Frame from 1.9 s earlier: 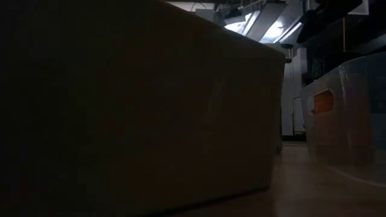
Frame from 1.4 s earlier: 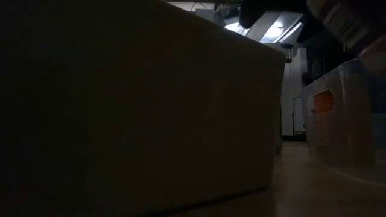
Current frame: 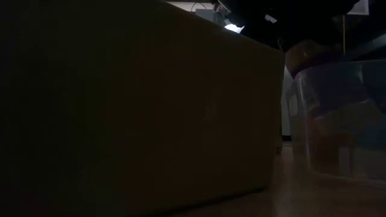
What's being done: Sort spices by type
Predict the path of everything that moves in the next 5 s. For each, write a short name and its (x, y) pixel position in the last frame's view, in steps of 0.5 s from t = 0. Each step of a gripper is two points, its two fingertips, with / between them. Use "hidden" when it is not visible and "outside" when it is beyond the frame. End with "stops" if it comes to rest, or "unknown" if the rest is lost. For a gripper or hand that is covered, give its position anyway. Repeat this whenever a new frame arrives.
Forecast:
garlic powder jar with purple label: (332, 89) (330, 90) (327, 91) (330, 90) (335, 101) (335, 105) stops
left gripper: (296, 66)/(338, 51) (294, 68)/(336, 53) (293, 68)/(334, 54) (294, 68)/(336, 53) (300, 79)/(342, 64) (302, 73)/(344, 57) (301, 60)/(327, 37) (286, 50)/(304, 30) (268, 55)/(289, 42) (256, 66)/(277, 60) (254, 89)/(277, 87)

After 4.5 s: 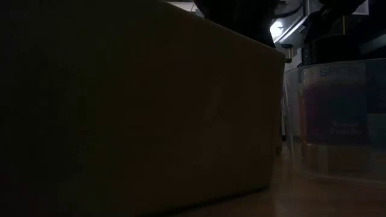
tall clear spice jar: (271, 124) (272, 124) (273, 123) (273, 95) (260, 52) (234, 27) (208, 15) (194, 15) hidden hidden hidden
left gripper: (256, 66)/(277, 60) (254, 89)/(277, 87) (255, 103)/(276, 103) (256, 81)/(276, 79) (245, 49)/(272, 48) (219, 28)/(249, 25) (192, 17)/(221, 12) (170, 24)/(199, 21) (165, 40)/(197, 37) (169, 45)/(201, 42) (168, 45)/(200, 42)
right gripper: (303, 43)/(308, 42) (303, 44)/(308, 43) (303, 45)/(308, 43) (303, 45)/(308, 43) (303, 45)/(308, 43) (303, 44)/(308, 43) (301, 42)/(307, 41) (292, 48)/(300, 46) (277, 68)/(296, 67) (267, 87)/(291, 87) (263, 105)/(285, 105)

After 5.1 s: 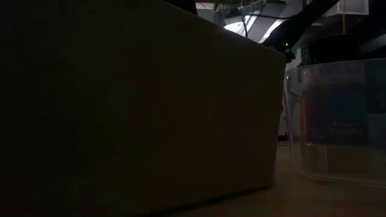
small spice jar with pale label: hidden hidden hidden hidden hidden hidden (276, 48) (279, 45) (281, 43) (280, 41) (275, 38)
left gripper: (168, 45)/(199, 42) (167, 45)/(199, 42) (162, 39)/(199, 33) (164, 24)/(197, 9) (182, 26)/(217, 22) (218, 29)/(242, 29) (226, 36)/(248, 38) (239, 40)/(258, 40) (253, 41)/(269, 34) (257, 36)/(275, 27) (255, 35)/(278, 25)
right gripper: (262, 108)/(283, 108) (263, 119)/(283, 119) (264, 124)/(282, 124) (266, 119)/(282, 119) (268, 96)/(285, 94) (271, 73)/(290, 69) (276, 60)/(293, 59) (281, 51)/(297, 53) (283, 48)/(299, 51) (283, 45)/(298, 49) (279, 42)/(294, 47)

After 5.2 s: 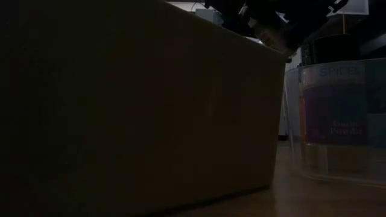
small spice jar with pale label: (272, 36) (272, 36) (264, 34) (222, 10) hidden hidden hidden hidden hidden hidden hidden
left gripper: (255, 36)/(279, 26) (256, 37)/(279, 27) (246, 35)/(270, 28) (208, 13)/(230, 6) outside outside outside outside outside outside outside
right gripper: (277, 41)/(292, 46) (277, 41)/(292, 46) (273, 41)/(289, 50) (274, 41)/(288, 55) stops

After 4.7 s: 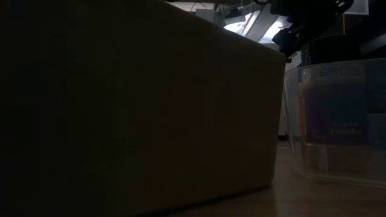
right gripper: (274, 40)/(288, 56) (274, 40)/(288, 56) (274, 40)/(288, 56) (274, 40)/(288, 56) (274, 40)/(288, 56) (276, 42)/(288, 62) (279, 43)/(291, 65) (286, 42)/(299, 62) (295, 40)/(308, 57) (300, 39)/(314, 54) (300, 39)/(314, 54)

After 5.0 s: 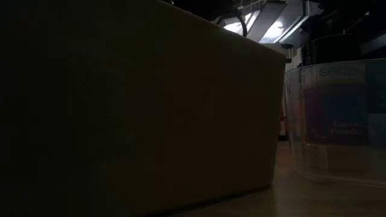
right gripper: (300, 39)/(314, 54) (300, 39)/(314, 54) (300, 39)/(313, 53) (300, 39)/(312, 52) (299, 42)/(308, 48) (299, 45)/(305, 44) stops

